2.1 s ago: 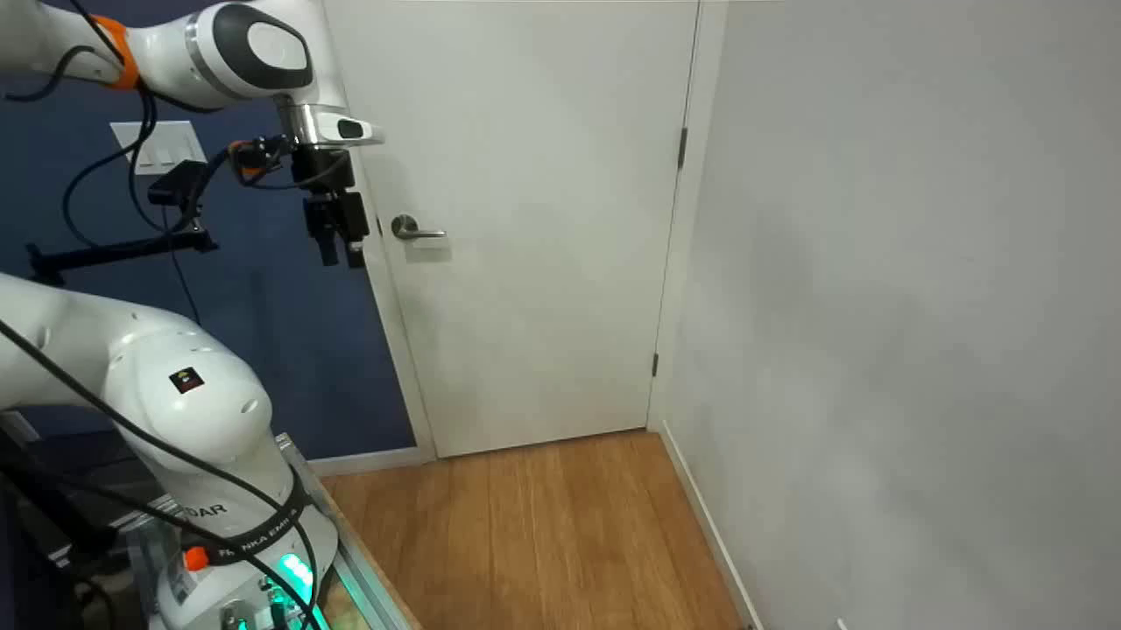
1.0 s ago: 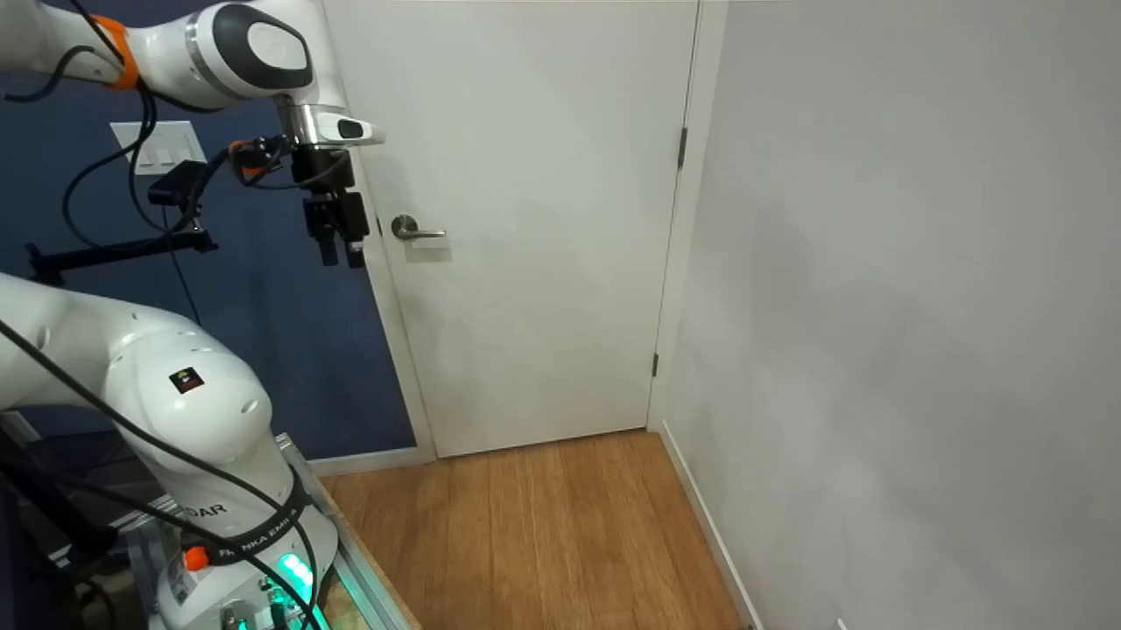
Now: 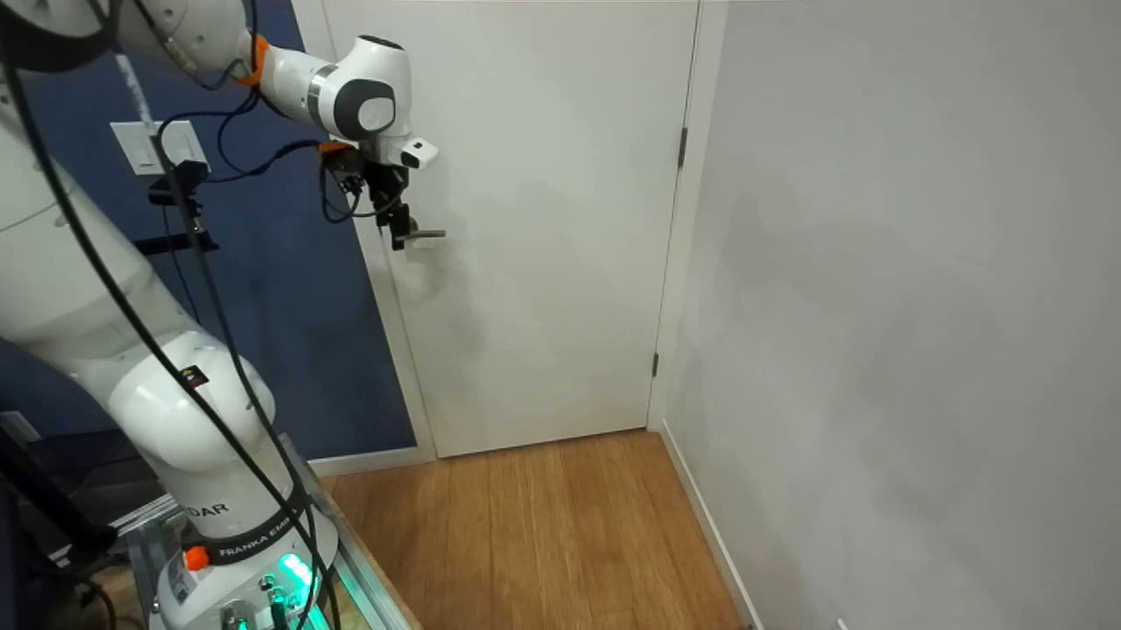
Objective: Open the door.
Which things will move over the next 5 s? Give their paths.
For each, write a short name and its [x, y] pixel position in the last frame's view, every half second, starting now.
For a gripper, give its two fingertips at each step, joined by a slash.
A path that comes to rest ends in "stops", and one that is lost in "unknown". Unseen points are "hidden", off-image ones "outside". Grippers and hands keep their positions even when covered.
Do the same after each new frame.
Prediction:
white door with lever handle: [527, 207] [527, 207] [527, 207] [527, 207] [527, 207] [527, 207] [526, 208] [525, 213] [523, 219] [523, 224] [532, 230]
gripper: [398, 249]/[383, 228] [414, 246]/[405, 222] [419, 247]/[411, 222] [422, 250]/[414, 225] [428, 250]/[424, 223] [430, 260]/[427, 233] [436, 261]/[433, 235] [434, 266]/[433, 242] [447, 287]/[447, 267] [521, 282]/[522, 262] [532, 291]/[544, 275]

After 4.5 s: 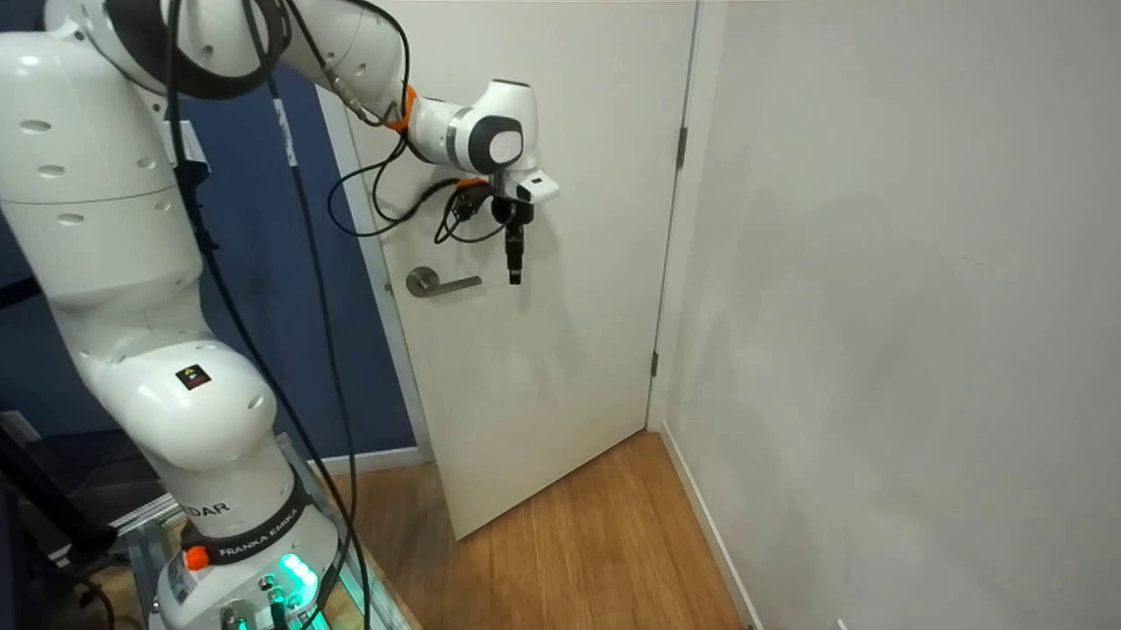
white door with lever handle: [522, 224] [531, 230] [540, 236] [548, 240] stops
gripper: [517, 283]/[517, 263] [534, 289]/[544, 273] [499, 334]/[540, 320] [419, 352]/[465, 332] [376, 324]/[412, 299] [341, 313]/[373, 286] [319, 302]/[345, 275] [343, 282]/[362, 254] [377, 258]/[396, 226] [407, 255]/[432, 224] [427, 254]/[453, 223]

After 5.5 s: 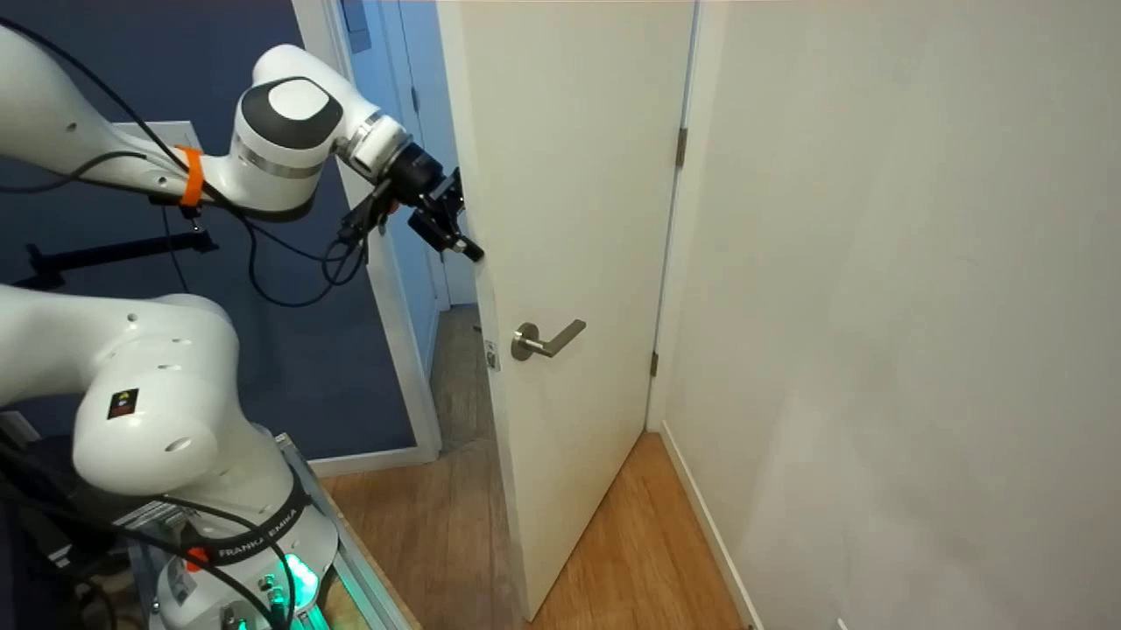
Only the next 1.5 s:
white door with lever handle: [573, 250] [609, 260] [648, 263] [688, 266]
gripper: [482, 254]/[502, 223] [556, 274]/[566, 243] [547, 305]/[557, 274] [497, 300]/[496, 276]

